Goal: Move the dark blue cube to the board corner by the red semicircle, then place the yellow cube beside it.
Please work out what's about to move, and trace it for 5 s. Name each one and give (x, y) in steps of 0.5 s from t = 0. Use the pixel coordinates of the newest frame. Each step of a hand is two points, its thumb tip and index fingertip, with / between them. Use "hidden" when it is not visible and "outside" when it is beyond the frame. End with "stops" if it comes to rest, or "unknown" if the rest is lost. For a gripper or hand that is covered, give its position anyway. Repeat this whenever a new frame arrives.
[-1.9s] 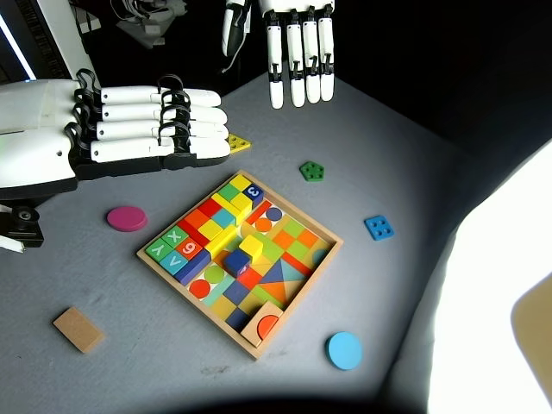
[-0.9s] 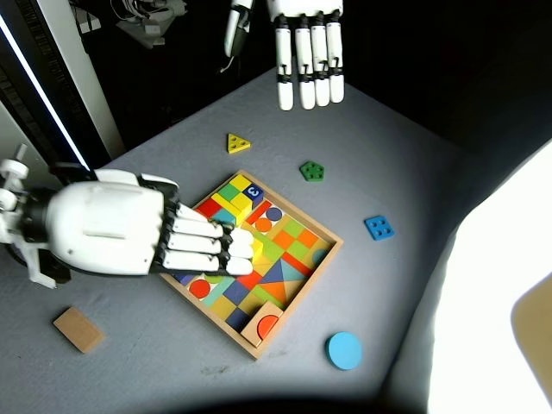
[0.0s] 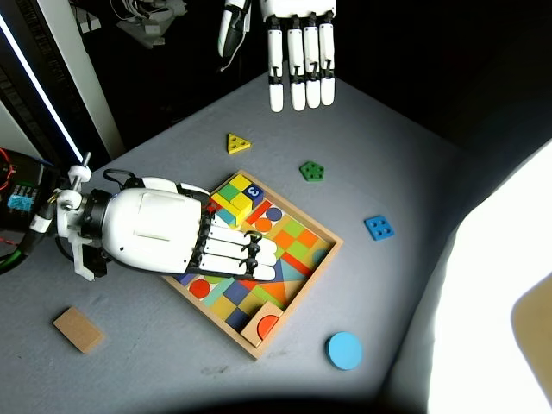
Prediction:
left robot hand: (210, 200)/(244, 241) (211, 203)/(242, 244) (213, 206)/(239, 247) (212, 212)/(237, 252) (211, 240)/(232, 284) (213, 256)/(231, 303) (217, 260)/(233, 307) (225, 260)/(238, 311) (222, 249)/(241, 294) (219, 252)/(246, 299) (215, 257)/(244, 304)
right robot hand: (223, 56)/(277, 111) (228, 57)/(281, 111) (232, 58)/(284, 111) (235, 58)/(287, 111) (234, 58)/(287, 111) (235, 58)/(287, 111) (231, 57)/(282, 110) (233, 58)/(285, 110) (231, 57)/(284, 110) (221, 55)/(273, 108) (221, 52)/(273, 103)

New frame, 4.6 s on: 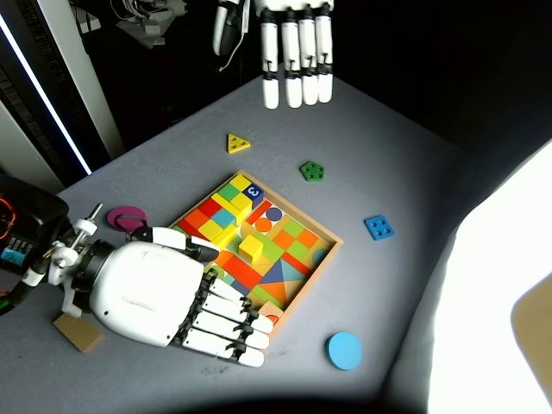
left robot hand: (218, 254)/(247, 301) (215, 257)/(244, 305) (216, 257)/(245, 305) (215, 258)/(246, 305) (213, 260)/(244, 307) (212, 263)/(241, 309) (220, 258)/(248, 306) (225, 216)/(259, 257) (224, 188)/(262, 225) (221, 189)/(258, 227) (220, 197)/(254, 233)

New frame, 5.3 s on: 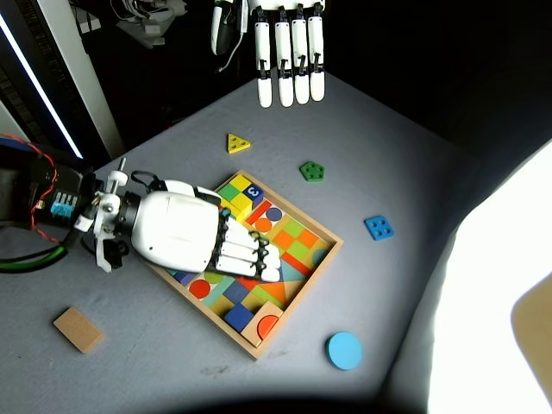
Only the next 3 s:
left robot hand: (221, 201)/(254, 238) (221, 221)/(253, 261) (223, 234)/(253, 276) (228, 239)/(257, 285) (233, 242)/(261, 293) (229, 209)/(265, 259) (197, 175)/(234, 218)
right robot hand: (217, 54)/(265, 107) (217, 54)/(265, 107) (217, 54)/(265, 107) (217, 54)/(265, 107) (217, 54)/(265, 107) (217, 55)/(265, 108) (229, 59)/(271, 106)

